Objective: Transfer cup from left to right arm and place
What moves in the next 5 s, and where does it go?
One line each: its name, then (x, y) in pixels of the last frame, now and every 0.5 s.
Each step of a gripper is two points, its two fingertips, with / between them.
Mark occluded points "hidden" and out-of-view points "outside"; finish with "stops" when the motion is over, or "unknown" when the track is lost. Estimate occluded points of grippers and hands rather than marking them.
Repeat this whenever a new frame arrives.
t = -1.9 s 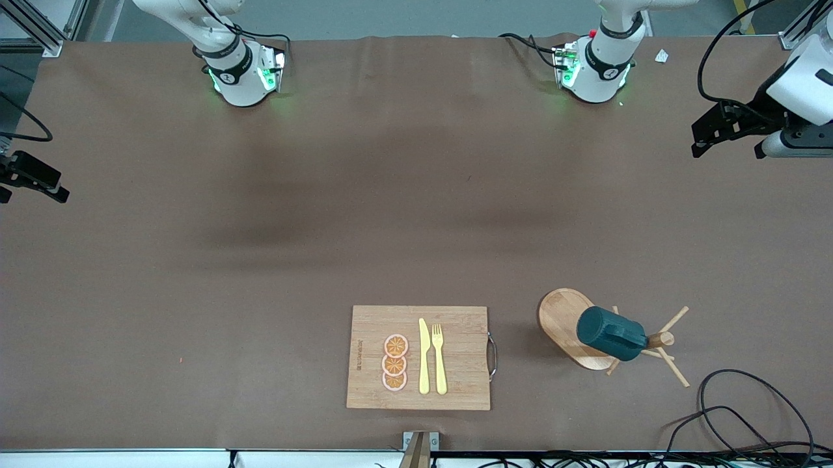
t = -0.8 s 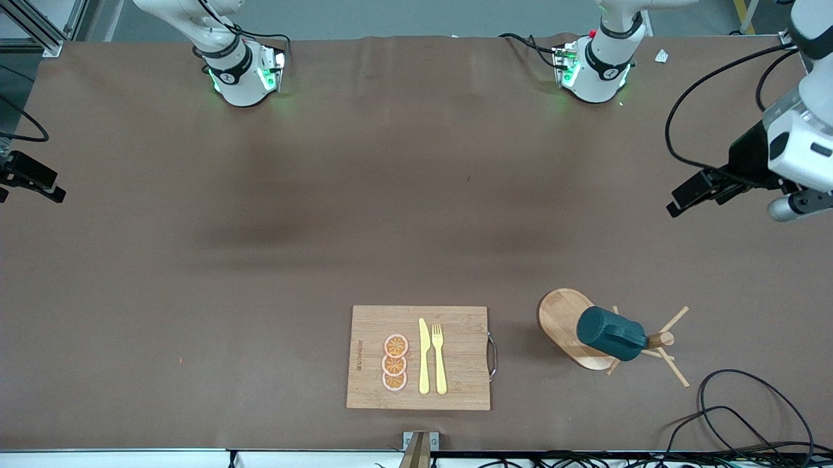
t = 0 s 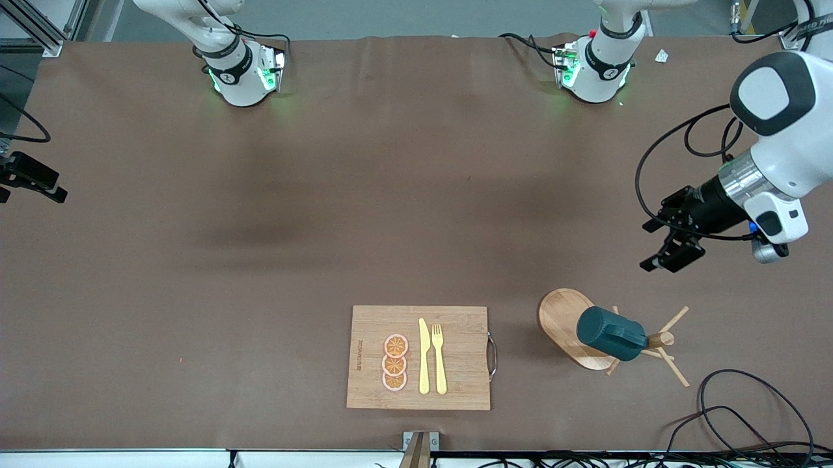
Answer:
robot's left gripper: (644, 267)/(645, 231) (656, 300)/(639, 263) (646, 314)/(627, 279) (634, 313)/(616, 282) (631, 312)/(612, 286) (627, 320)/(607, 295) (621, 328)/(602, 303) (620, 335)/(600, 310) (621, 339)/(601, 313) (613, 341)/(593, 316) (611, 343)/(592, 318)

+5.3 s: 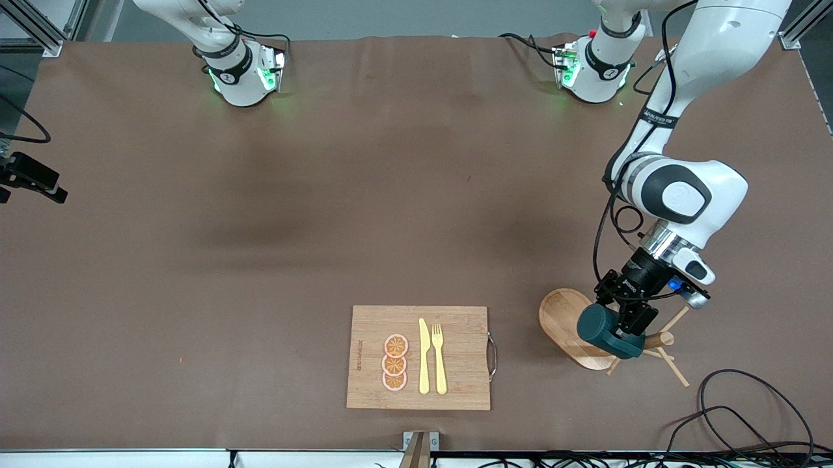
dark teal cup: (610, 333) (610, 332) (591, 323) (539, 303) (476, 284) (433, 281) (416, 285) (397, 277) (379, 266) (372, 258) (368, 253)
robot's left gripper: (609, 343)/(592, 320) (612, 345)/(594, 322) (592, 337)/(578, 315) (523, 305)/(520, 287) (457, 280)/(472, 271) (413, 272)/(439, 273) (397, 273)/(427, 280) (375, 259)/(406, 269) (363, 254)/(394, 264) (358, 251)/(388, 262) (357, 245)/(384, 256)

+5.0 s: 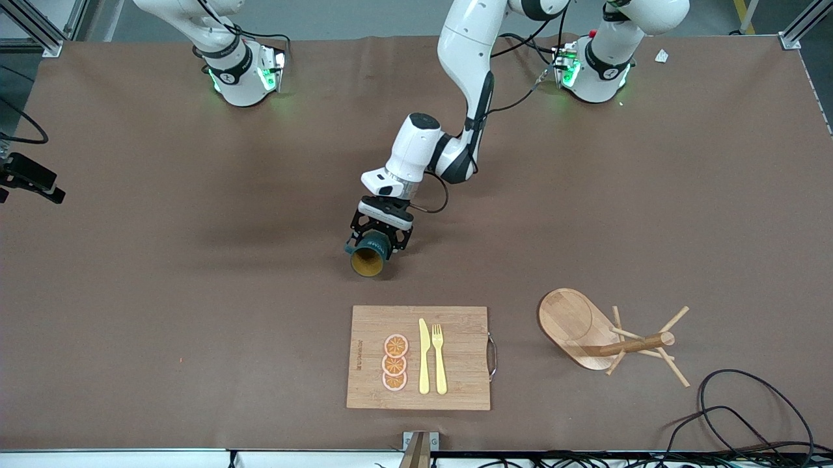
dark teal cup: (368, 254) (364, 242) (364, 228) stops
robot's left gripper: (357, 245)/(384, 256) (351, 235)/(378, 248) (354, 221)/(382, 236) (353, 213)/(381, 228) (364, 201)/(393, 215) (362, 189)/(394, 203) (396, 207)/(434, 219) (464, 223)/(509, 229) (569, 223)/(619, 217) (648, 195)/(700, 184) (666, 182)/(719, 170)
robot's right gripper: (6, 198)/(60, 199) (6, 198)/(60, 199) (6, 198)/(59, 199) (6, 198)/(59, 198) (32, 200)/(83, 200) (110, 206)/(154, 206) (187, 210)/(227, 212) (274, 214)/(312, 217) (320, 230)/(355, 230) (329, 229)/(364, 229) (336, 233)/(361, 233)

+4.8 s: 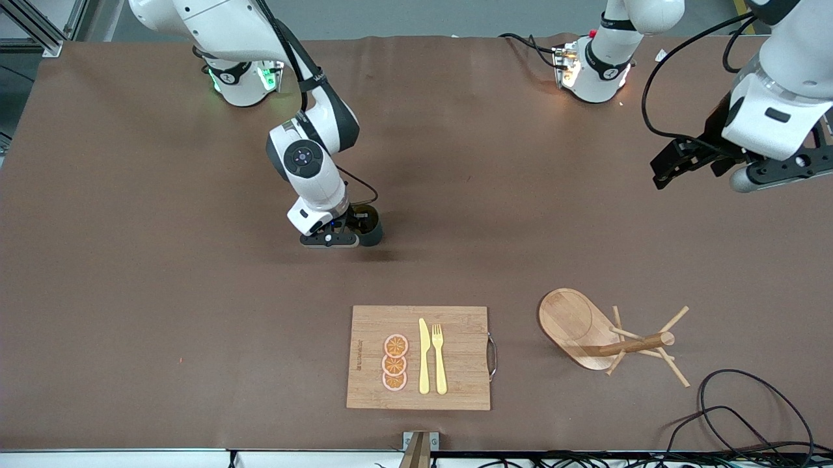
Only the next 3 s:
dark teal cup: (364, 225) (359, 235) (292, 255) (225, 274) (199, 282) stops
robot's left gripper: (657, 186)/(710, 175) (677, 184)/(728, 172) (683, 193)/(731, 183) (680, 194)/(727, 190) (685, 178)/(740, 178) (704, 169)/(761, 169) (700, 161)/(758, 160)
robot's right gripper: (333, 233)/(363, 232) (341, 238)/(348, 238) (261, 276)/(263, 276) (177, 290)/(179, 289) (179, 290)/(182, 288) (161, 306)/(184, 297) (83, 313)/(128, 296)

